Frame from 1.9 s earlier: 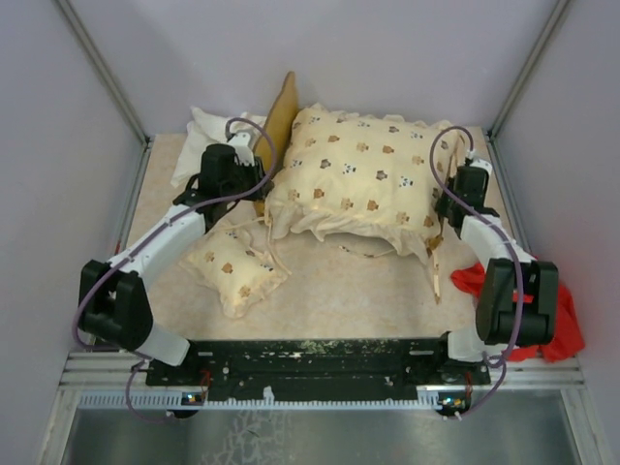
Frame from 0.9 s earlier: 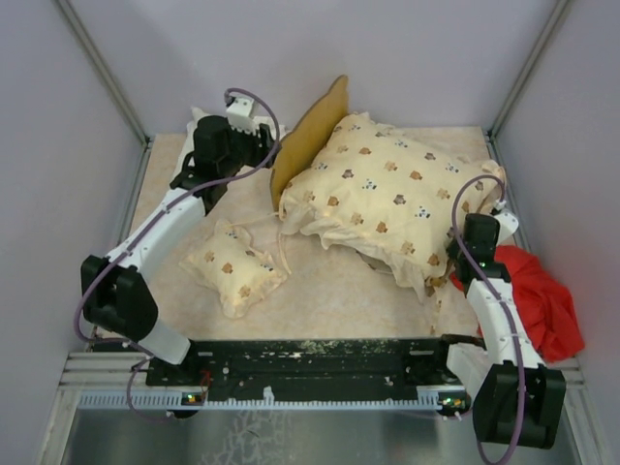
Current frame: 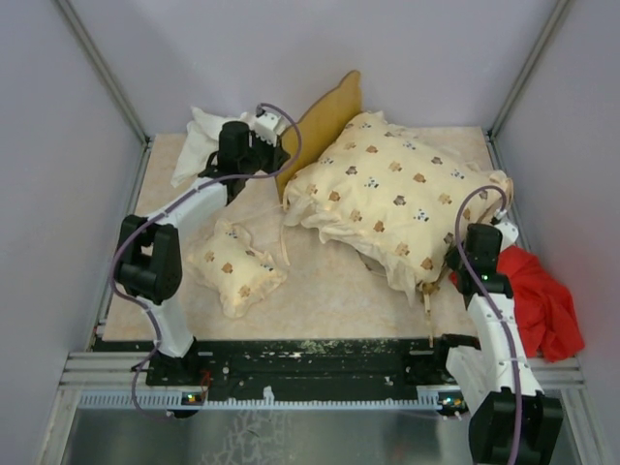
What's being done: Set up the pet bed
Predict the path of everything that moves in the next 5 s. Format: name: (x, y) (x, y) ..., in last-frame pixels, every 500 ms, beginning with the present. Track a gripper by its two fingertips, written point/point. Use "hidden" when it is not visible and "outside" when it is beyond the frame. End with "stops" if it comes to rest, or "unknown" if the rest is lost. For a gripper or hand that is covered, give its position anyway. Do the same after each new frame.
wooden pet bed frame: (374, 187) (376, 183) (364, 185) (355, 187) (355, 187) (354, 187) (353, 184) (350, 181) (348, 179) stops
large cream animal-print mattress: (391, 195) (393, 194) (380, 197) (369, 201) (369, 201) (369, 201) (367, 199) (364, 196) (362, 194) stops
robot's left gripper: (285, 154)/(286, 154) (281, 124)/(294, 129) (282, 137)/(296, 143) (367, 231)/(375, 244) (407, 280)/(414, 292) (423, 271)/(431, 282) (420, 266)/(429, 281) (417, 260)/(426, 273) (414, 253)/(424, 266) (406, 240)/(416, 251) (409, 248)/(417, 260)
robot's right gripper: (456, 255)/(457, 256) (443, 260)/(445, 262) (405, 267)/(408, 269) (417, 222)/(434, 226) (438, 185)/(458, 190) (455, 178)/(475, 185) (454, 173)/(472, 180) (454, 173)/(473, 180) (454, 173)/(473, 180) (457, 164)/(477, 171) (457, 164)/(477, 172)

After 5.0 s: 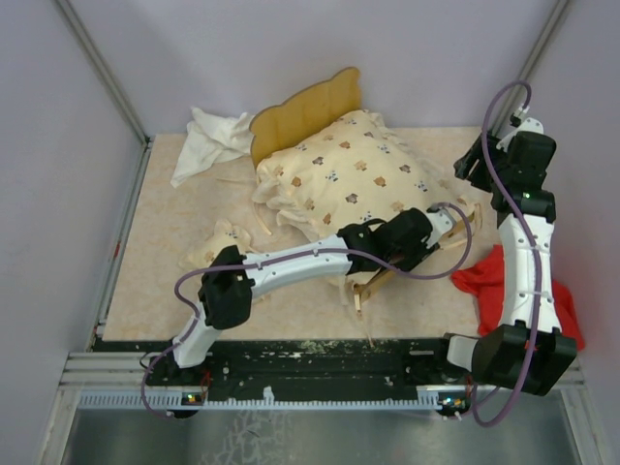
wooden pet bed frame: (346, 177) (346, 177) (343, 183) (348, 198) (353, 203) (355, 200) (355, 200) (387, 191) (409, 194) stops
large cream animal-print mattress: (360, 192) (360, 192) (355, 197) (353, 215) (356, 221) (355, 217) (355, 217) (376, 210) (392, 209) (387, 211) (381, 213)
robot's left gripper: (409, 249)/(418, 260) (409, 250)/(417, 261) (391, 273)/(391, 273) (353, 300)/(353, 301) (345, 304)/(345, 305) (338, 295)/(338, 296) (336, 295)/(336, 297) (327, 256)/(327, 267) (315, 213)/(331, 222) (307, 244)/(319, 237) (308, 248)/(318, 241)
robot's right gripper: (457, 164)/(477, 172) (458, 163)/(477, 171) (457, 167)/(475, 173) (429, 182)/(442, 186) (416, 179)/(426, 182) (415, 176)/(427, 180) (411, 186)/(418, 188) (450, 200)/(452, 200) (463, 220)/(465, 222) (460, 227)/(462, 230) (459, 228)/(462, 230)

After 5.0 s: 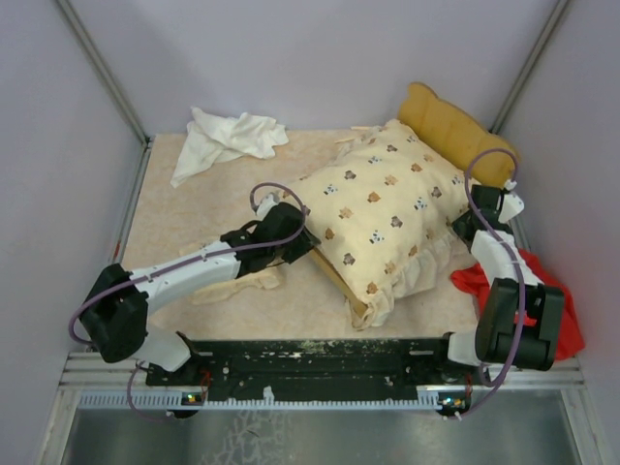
wooden pet bed frame: (407, 198) (407, 198) (398, 186) (399, 180) stops
large cream animal-print mattress: (381, 213) (381, 213) (374, 194) (378, 186) (379, 185) (379, 185) (379, 185) (379, 185) (379, 184) (384, 180) (385, 178)
robot's left gripper: (308, 248)/(318, 241) (313, 249)/(318, 246) (293, 202)/(293, 202) (280, 170)/(294, 166) (282, 205)/(294, 209) (289, 253)/(297, 258) (294, 253)/(300, 257) (294, 250)/(300, 257) (300, 248)/(305, 256) (313, 248)/(318, 258) (317, 242)/(323, 253)
robot's right gripper: (459, 228)/(462, 230) (459, 227)/(461, 230) (436, 225)/(440, 229) (431, 219)/(443, 228) (403, 214)/(416, 220) (329, 253)/(344, 255) (329, 248)/(333, 249) (326, 248)/(334, 250) (334, 240)/(334, 240) (351, 209)/(351, 209) (346, 202)/(346, 202)

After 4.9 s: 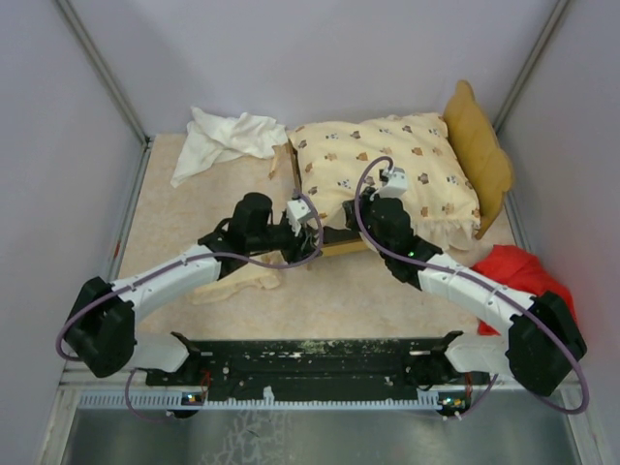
robot's left gripper: (317, 242)/(322, 253) (325, 245)/(325, 245) (341, 249)/(342, 251) (318, 239)/(323, 248) (317, 249)/(317, 249) (331, 226)/(331, 226) (339, 210)/(339, 210) (337, 206)/(337, 206) (331, 200)/(335, 207) (312, 232)/(320, 243) (336, 252)/(340, 264)
robot's right gripper: (346, 202)/(346, 202) (346, 200)/(346, 200) (349, 196)/(349, 196) (349, 196)/(349, 196) (348, 197)/(348, 197) (351, 195)/(351, 195) (351, 191)/(351, 191) (342, 219)/(356, 213) (340, 211)/(340, 211) (339, 198)/(339, 198) (342, 192)/(342, 192)

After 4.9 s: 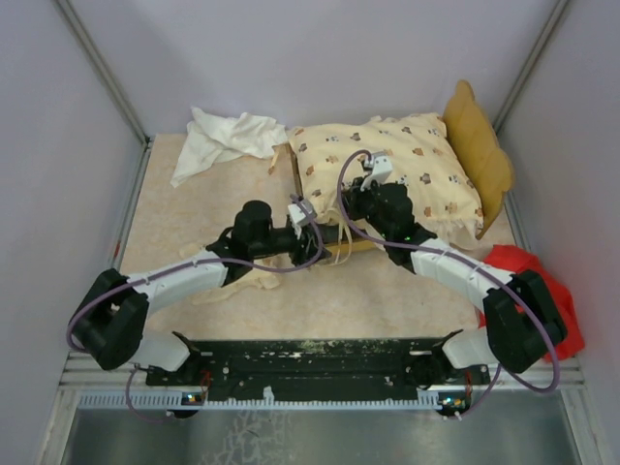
robot's left gripper: (326, 242)/(332, 254) (349, 251)/(355, 263) (347, 233)/(355, 243) (350, 221)/(350, 221) (335, 207)/(335, 207) (332, 200)/(332, 200) (336, 187)/(336, 187) (335, 177)/(335, 177) (336, 176)/(336, 176) (331, 186)/(331, 186) (326, 191)/(326, 191)
robot's right gripper: (341, 192)/(341, 192) (344, 189)/(344, 189) (345, 188)/(345, 188) (347, 188)/(347, 188) (365, 182)/(365, 182) stops

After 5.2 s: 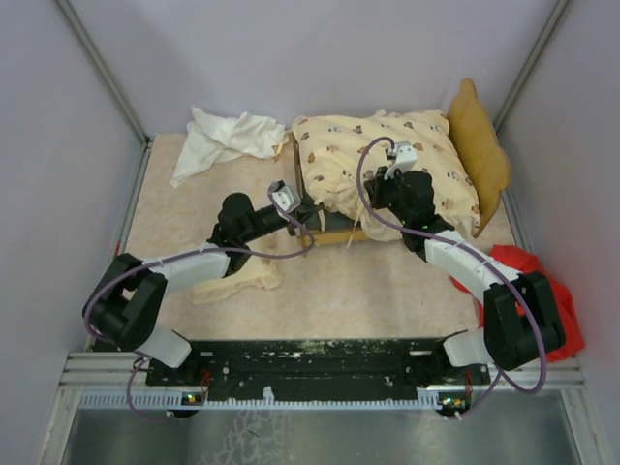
robot's left gripper: (323, 204)/(323, 204) (315, 215)/(321, 223) (319, 253)/(325, 261) (309, 231)/(315, 238) (326, 242)/(331, 251) (324, 244)/(327, 247) (321, 255)/(322, 255) (315, 238)/(321, 245) (320, 249)/(320, 249) (309, 263)/(309, 263) (306, 266)/(306, 266)
robot's right gripper: (367, 182)/(367, 182) (366, 183)/(366, 183) (366, 185)/(366, 185) (366, 185)/(366, 185) (365, 185)/(365, 185) (365, 185)/(365, 185) (365, 186)/(365, 186) (365, 189)/(365, 189) (365, 191)/(365, 191) (335, 210)/(335, 210) (302, 194)/(302, 194)

